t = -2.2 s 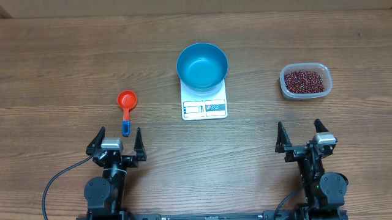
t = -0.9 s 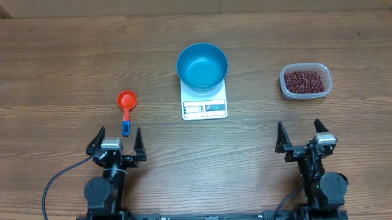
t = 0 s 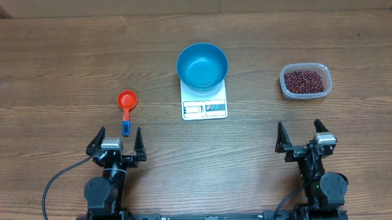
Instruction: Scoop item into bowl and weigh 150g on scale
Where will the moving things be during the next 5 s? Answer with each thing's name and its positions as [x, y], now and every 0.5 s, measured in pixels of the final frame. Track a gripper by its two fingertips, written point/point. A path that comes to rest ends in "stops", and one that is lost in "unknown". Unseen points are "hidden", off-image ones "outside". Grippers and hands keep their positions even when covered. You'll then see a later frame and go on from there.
robot's left gripper: [106, 128]/[139, 129] [106, 128]/[139, 129] [106, 128]/[139, 129] [106, 128]/[139, 129] [106, 128]/[139, 129] [104, 126]/[137, 127] [95, 124]/[131, 123] [78, 124]/[118, 121] [69, 102]/[111, 99] [62, 84]/[107, 81] [68, 83]/[110, 80]

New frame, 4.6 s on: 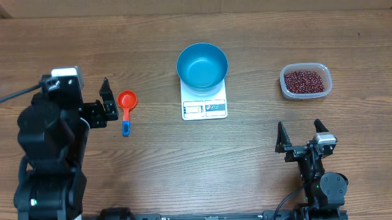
robot's left gripper: [63, 84]/[107, 81] [69, 83]/[111, 80] [79, 83]/[117, 81] [87, 88]/[122, 86] [90, 89]/[124, 88] [90, 89]/[125, 88] [90, 89]/[124, 88] [92, 90]/[126, 89] [96, 93]/[129, 93] [96, 91]/[129, 91] [100, 98]/[131, 97]

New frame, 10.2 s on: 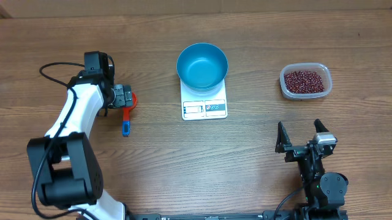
robot's left gripper: [98, 103]/[127, 99] [100, 106]/[128, 102] [100, 106]/[128, 102] [101, 108]/[129, 104] [101, 108]/[129, 104] [102, 109]/[130, 106] [106, 109]/[126, 106] [109, 109]/[123, 107] [111, 108]/[121, 107] [112, 108]/[119, 107] [114, 108]/[117, 107]

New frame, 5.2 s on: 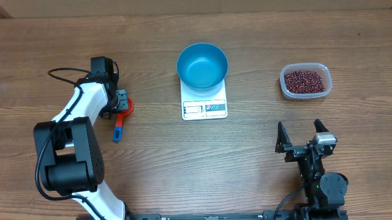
red measuring scoop with blue handle tip: [122, 115] [121, 115] [121, 116] [123, 116] [125, 112] [124, 108] [132, 106] [147, 103] [163, 102] [183, 103] [186, 105]
robot's left gripper: [115, 108]/[117, 107] [116, 107]/[116, 107] [116, 108]/[116, 108] [116, 110]/[116, 110] [119, 104]/[119, 104] [116, 103]/[116, 102] [125, 101]/[125, 101] [137, 99]/[137, 99] [156, 96]/[156, 96] [170, 104]/[170, 103] [174, 106]/[174, 105]

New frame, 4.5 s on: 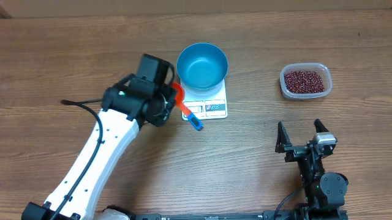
red measuring scoop with blue handle tip: [183, 103] [186, 105] [187, 105] [187, 110] [187, 112] [187, 112] [187, 112] [187, 112] [187, 112] [187, 111] [191, 106]
robot's left gripper: [170, 104]/[170, 103] [174, 106]/[174, 105] [171, 110]/[171, 110] [174, 117]/[174, 116] [173, 118]/[173, 118] [173, 119]/[173, 119] [173, 119]/[173, 119] [173, 119]/[173, 119] [173, 119]/[173, 119] [173, 119]/[173, 119] [179, 116]/[179, 116]
robot's right gripper: [282, 122]/[315, 119] [282, 122]/[315, 119] [282, 122]/[315, 119] [282, 122]/[315, 119] [282, 119]/[307, 119] [275, 123]/[296, 120] [283, 118]/[305, 119] [271, 102]/[292, 107] [254, 98]/[269, 98] [252, 96]/[262, 102] [244, 99]/[252, 105]

